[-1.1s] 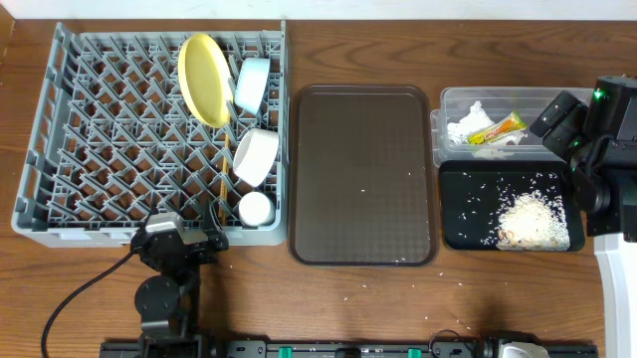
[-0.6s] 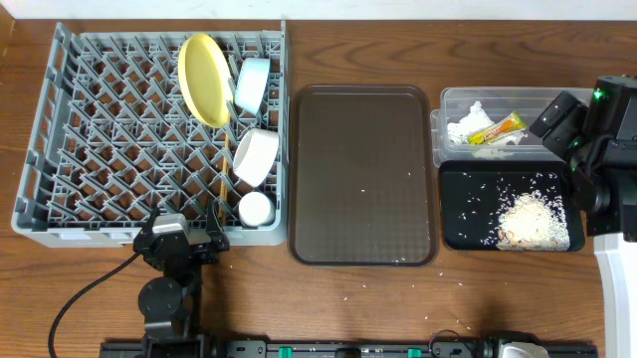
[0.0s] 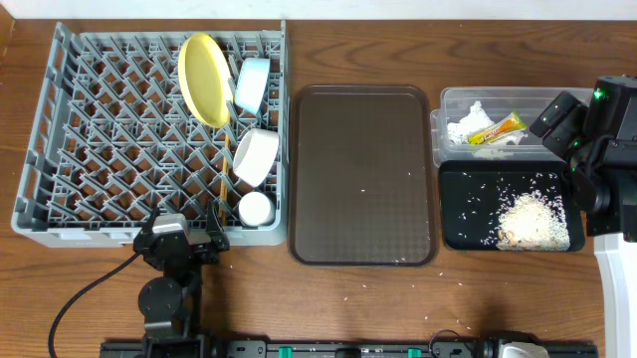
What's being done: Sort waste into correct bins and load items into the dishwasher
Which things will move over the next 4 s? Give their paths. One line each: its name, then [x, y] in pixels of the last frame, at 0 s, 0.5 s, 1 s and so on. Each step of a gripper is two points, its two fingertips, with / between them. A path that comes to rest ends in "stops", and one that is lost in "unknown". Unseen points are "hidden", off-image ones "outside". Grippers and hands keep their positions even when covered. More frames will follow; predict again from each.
robot's right gripper: [558, 108]/[612, 146] [558, 108]/[612, 146] [558, 109]/[612, 147] [512, 124]/[569, 140] [468, 183]/[524, 182] [465, 204]/[520, 203] stops

